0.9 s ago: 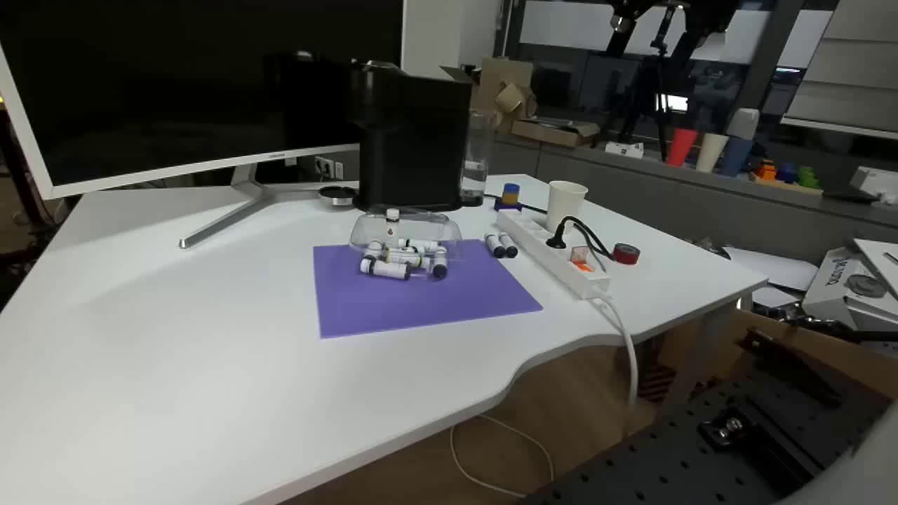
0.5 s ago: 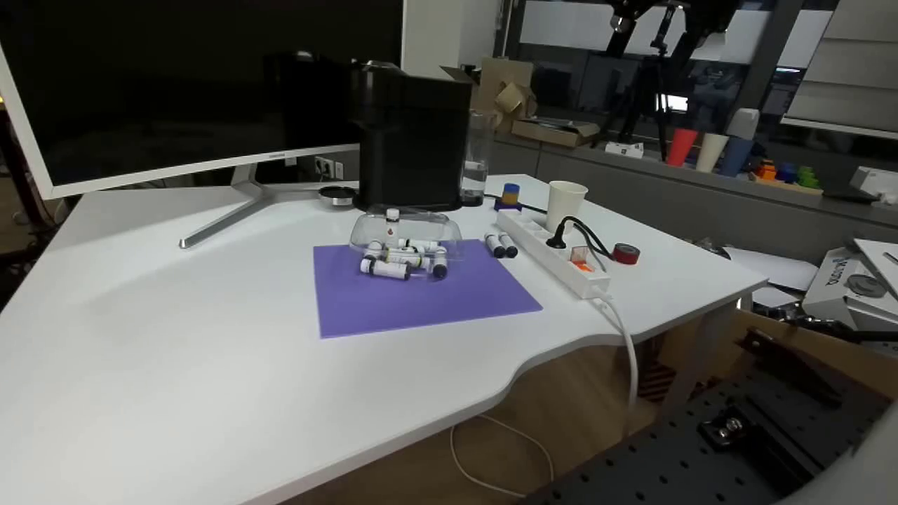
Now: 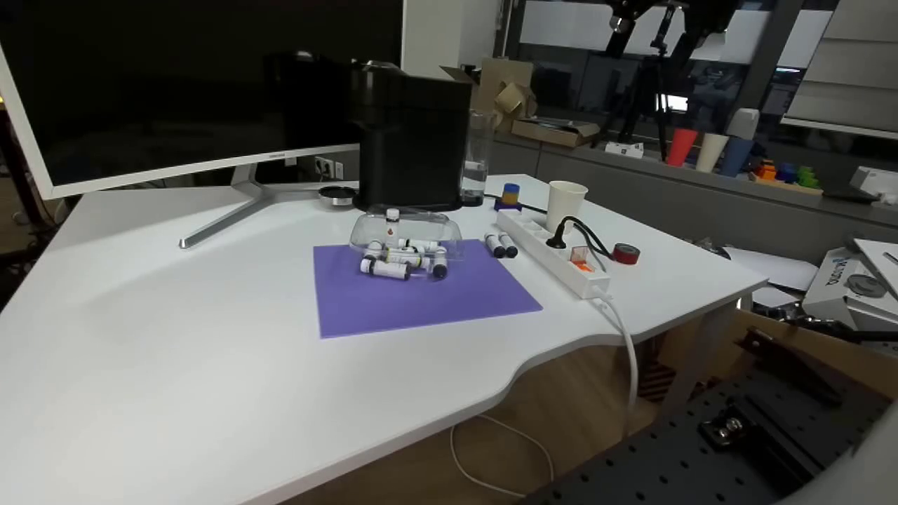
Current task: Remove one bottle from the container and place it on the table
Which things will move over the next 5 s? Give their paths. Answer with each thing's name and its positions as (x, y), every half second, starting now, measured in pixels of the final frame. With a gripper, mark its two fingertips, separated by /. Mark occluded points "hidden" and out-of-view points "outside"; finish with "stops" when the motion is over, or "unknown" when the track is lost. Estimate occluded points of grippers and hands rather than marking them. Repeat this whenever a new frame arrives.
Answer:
small white bottle: (391, 229) (391, 229) (391, 229) (391, 229) (391, 229) (391, 229) (391, 229) (391, 229) (393, 229) (395, 223) (408, 188)
black two-finger gripper: (613, 55)/(676, 65) (575, 70)/(641, 83) (503, 118)/(562, 120) (439, 161)/(495, 158) (397, 187)/(456, 182) (389, 194)/(448, 190) (381, 209)/(436, 203) (375, 219)/(419, 213) (384, 223)/(406, 219) (387, 218)/(404, 215) (400, 181)/(418, 178)

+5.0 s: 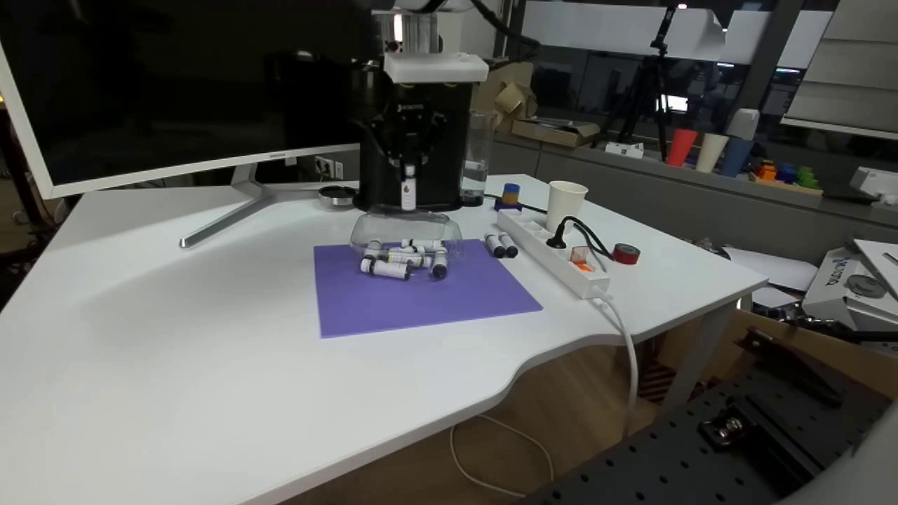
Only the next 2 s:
small white bottle: (408, 188) (451, 197) (494, 205) (482, 232) (473, 244)
black two-finger gripper: (400, 181)/(418, 178) (444, 189)/(461, 187) (488, 197)/(505, 195) (477, 225)/(494, 224) (467, 237)/(489, 234)

